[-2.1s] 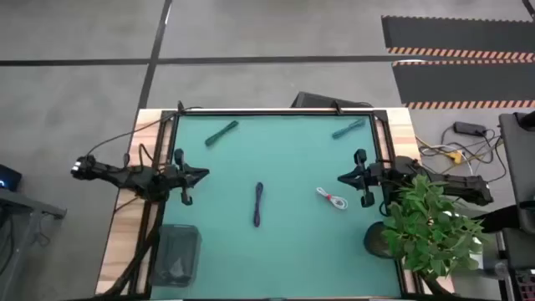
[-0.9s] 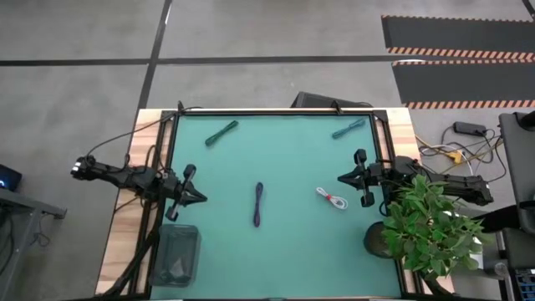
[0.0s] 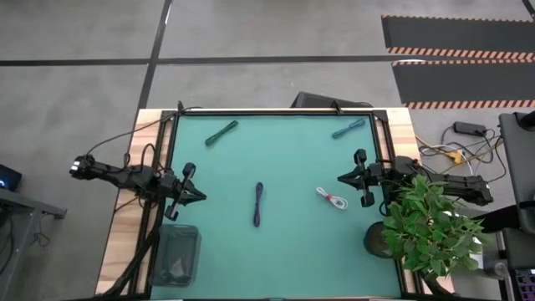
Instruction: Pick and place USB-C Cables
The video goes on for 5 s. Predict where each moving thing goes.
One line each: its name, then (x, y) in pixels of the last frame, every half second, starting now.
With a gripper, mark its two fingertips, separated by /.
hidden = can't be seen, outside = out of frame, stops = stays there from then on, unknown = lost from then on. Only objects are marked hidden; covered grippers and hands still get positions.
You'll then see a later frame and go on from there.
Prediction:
robot's left gripper: (206, 199)/(206, 199) (196, 190)/(196, 191) (190, 187)/(190, 188) (185, 184)/(185, 184) (171, 172)/(170, 172) (180, 146)/(181, 147) stops
robot's right gripper: (337, 181)/(337, 181) (337, 181)/(337, 181) (340, 175)/(340, 175) (341, 158)/(341, 158) (320, 149)/(320, 149) (299, 148)/(299, 148) (294, 156)/(294, 156) (300, 145)/(300, 145) (314, 137)/(314, 137) (330, 132)/(330, 132) (336, 132)/(340, 131)

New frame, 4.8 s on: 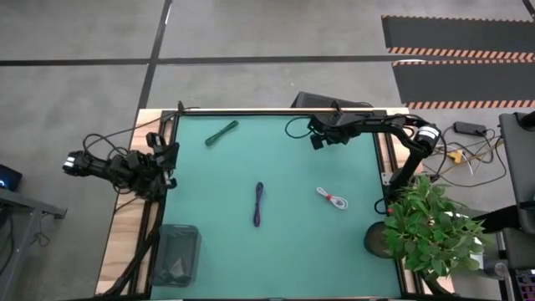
blue bundled cable: hidden hidden hidden hidden (349, 129) (349, 129) (349, 129) (349, 129) (348, 128) (346, 128) (326, 135)
robot's right gripper: (333, 134)/(334, 134) (334, 128)/(342, 128) (339, 131)/(347, 133) (339, 128)/(346, 130) (340, 130)/(345, 132) (339, 132)/(343, 133) (338, 133)/(342, 134) (334, 128)/(343, 130) (334, 133)/(344, 136) (336, 137)/(340, 138) (332, 137)/(333, 137)

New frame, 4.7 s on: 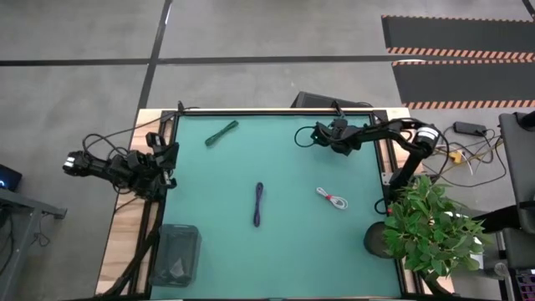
blue bundled cable: (345, 128) (313, 140) (281, 152) (265, 181) (267, 185) (283, 193) (289, 193) (288, 189) (287, 187) (285, 188) (279, 185)
robot's left gripper: (180, 146)/(180, 146) (181, 146)/(181, 147) (181, 146)/(182, 147) (191, 163)/(191, 164) (211, 166)/(211, 166) (250, 180)/(250, 181) (275, 189)/(275, 193) (276, 184)/(276, 198) (287, 181)/(288, 196) (288, 182)/(289, 187) (283, 181)/(283, 182)
robot's right gripper: (336, 138)/(337, 138) (325, 135)/(326, 135) (288, 160)/(289, 159) (271, 186)/(271, 185) (272, 189)/(272, 188) (285, 198)/(284, 197) (289, 191)/(289, 190) (289, 190)/(289, 189) (287, 190)/(287, 189) (286, 191)/(286, 190) (289, 192)/(287, 182)

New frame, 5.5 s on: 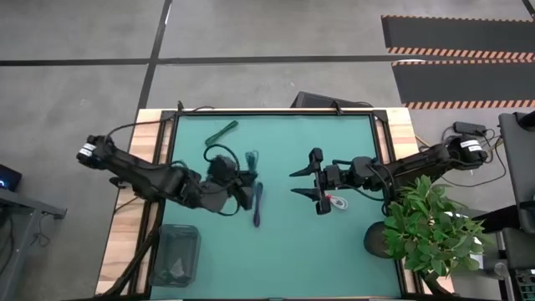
blue bundled cable: (252, 171) (207, 216) (181, 246) (176, 256) (174, 259) (173, 257) (173, 254) (175, 254) (177, 255) (179, 256) (182, 257)
robot's left gripper: (254, 172)/(255, 173) (191, 244)/(192, 245) (170, 249)/(171, 249) (170, 250)/(171, 251) (170, 254)/(171, 254) (171, 250)/(173, 251) (177, 251)/(178, 253) stops

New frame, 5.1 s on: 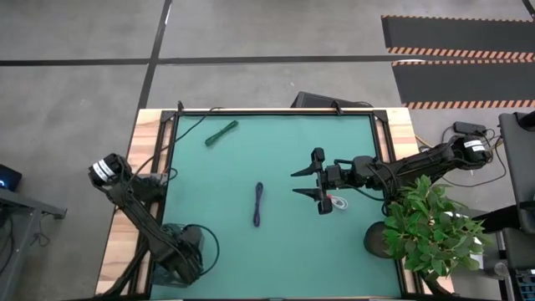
robot's left gripper: (179, 255)/(181, 256) (180, 254)/(181, 256) (179, 255)/(181, 256) (177, 254)/(181, 259) (172, 260)/(177, 265) (192, 244)/(197, 249) (223, 194)/(228, 199) (223, 153)/(227, 157) (220, 135)/(225, 138) (220, 131)/(224, 134) (222, 131)/(226, 134)

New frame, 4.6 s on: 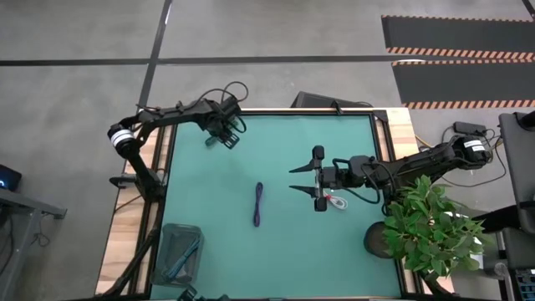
green bundled cable: (222, 133) (222, 133) (222, 133) (222, 133) (222, 133) (222, 133) (222, 133) (236, 136) (258, 140) (266, 180) (265, 201)
robot's left gripper: (220, 131)/(224, 135) (221, 128)/(226, 131) (221, 127)/(225, 130) (220, 129)/(224, 133) (220, 128)/(224, 131) (219, 130)/(223, 133) (221, 132)/(221, 133) (228, 125)/(229, 125) (257, 141)/(257, 141) (265, 181)/(265, 181) (268, 204)/(268, 204)

